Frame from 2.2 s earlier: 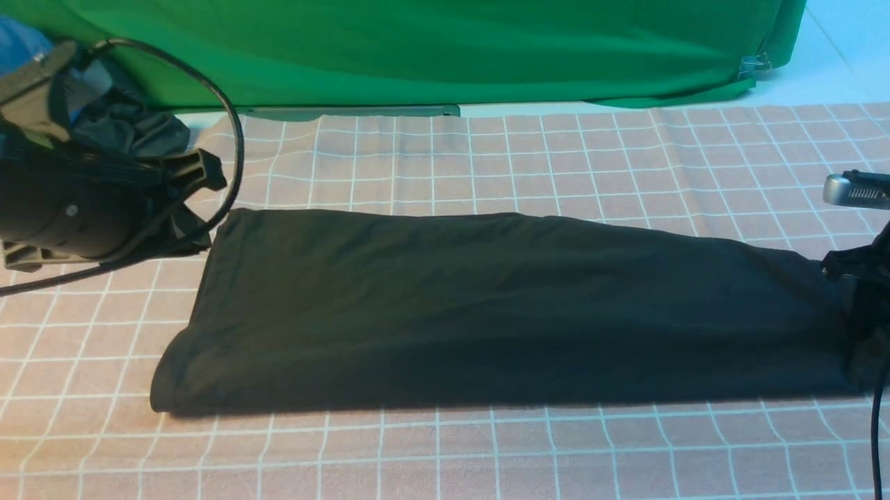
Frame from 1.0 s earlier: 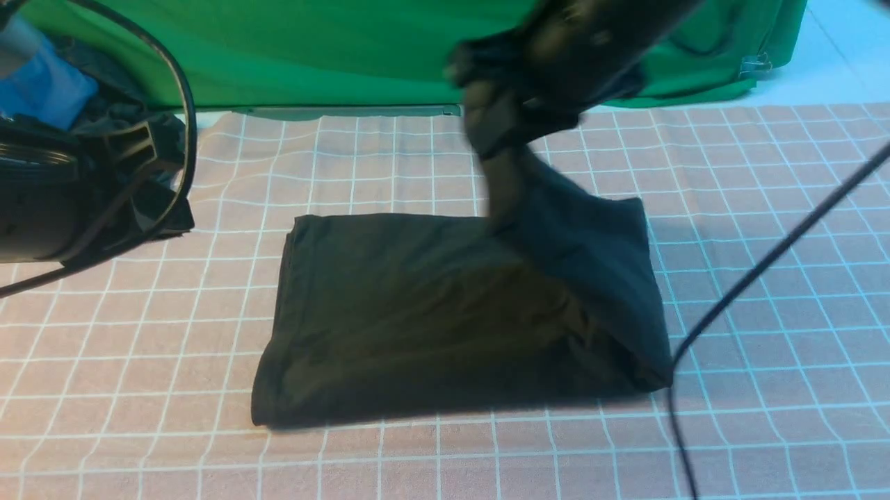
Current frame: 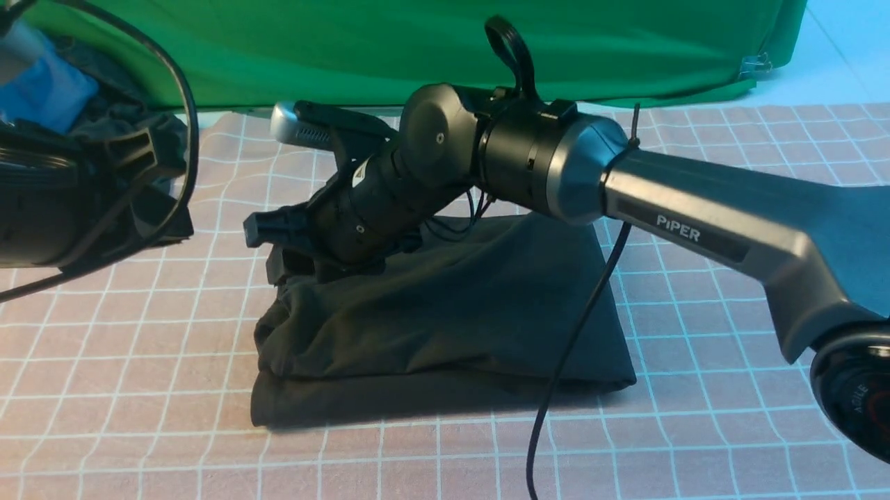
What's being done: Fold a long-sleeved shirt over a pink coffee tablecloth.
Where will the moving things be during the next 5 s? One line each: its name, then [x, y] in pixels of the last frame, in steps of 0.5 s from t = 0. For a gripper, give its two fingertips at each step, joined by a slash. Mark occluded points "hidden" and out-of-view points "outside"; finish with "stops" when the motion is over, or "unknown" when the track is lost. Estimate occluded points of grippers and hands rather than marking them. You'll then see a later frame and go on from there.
robot's left gripper: [168, 218]/[170, 217] [213, 243]/[215, 242] [363, 296]/[365, 295] [298, 367]/[299, 366] [237, 330]/[239, 329] [258, 266]/[261, 264] [251, 319]/[299, 306] [273, 298]/[282, 296] [255, 271]/[264, 269] [299, 233]/[314, 226] [452, 241]/[453, 241]
robot's right gripper: [257, 251]/[305, 255] [484, 101]/[488, 100] [508, 271]/[512, 270] [504, 379]/[507, 378] [493, 349]/[496, 347] [463, 231]/[467, 230] [474, 229]/[478, 228] [482, 223]/[486, 221] [508, 216]/[513, 214] [506, 222]/[512, 219] [592, 202]/[599, 200]

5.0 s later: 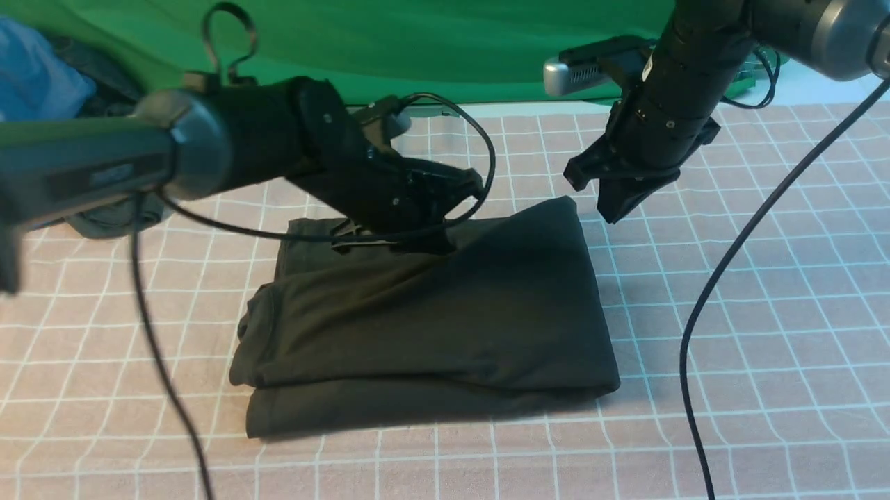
robot's left gripper: [452, 241]/[453, 241] [418, 229]/[420, 229] [478, 232]/[479, 232] [450, 246]/[451, 246] [431, 200]/[432, 200] [399, 346]/[400, 346] [396, 304]/[397, 303] [360, 347]/[361, 346] [219, 208]/[220, 207] outside outside
robot's right gripper: [592, 202]/[599, 200] [578, 205]/[585, 203] [575, 204]/[582, 202] [569, 204]/[577, 202] [569, 196]/[573, 195] [547, 320]/[550, 319] [573, 344]/[576, 343] [606, 356]/[609, 355] [775, 43]/[780, 42] outside outside

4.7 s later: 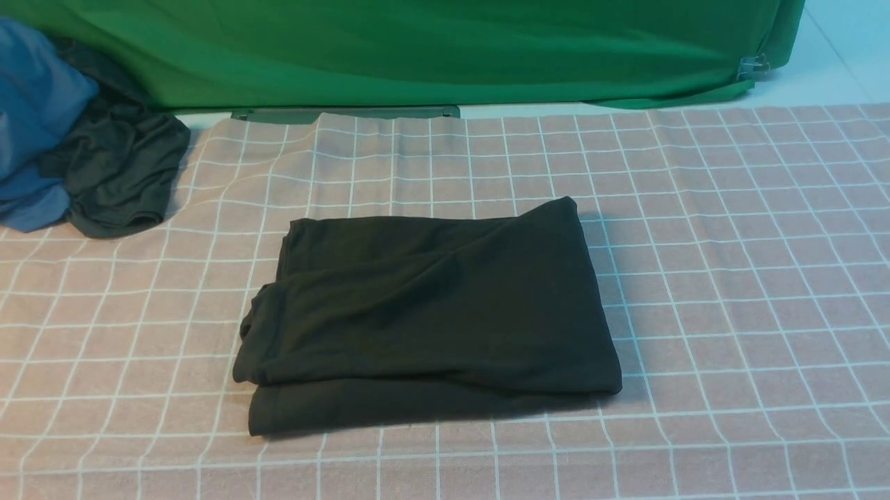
robot's left gripper: outside outside outside outside [47, 427]/[49, 427] stops

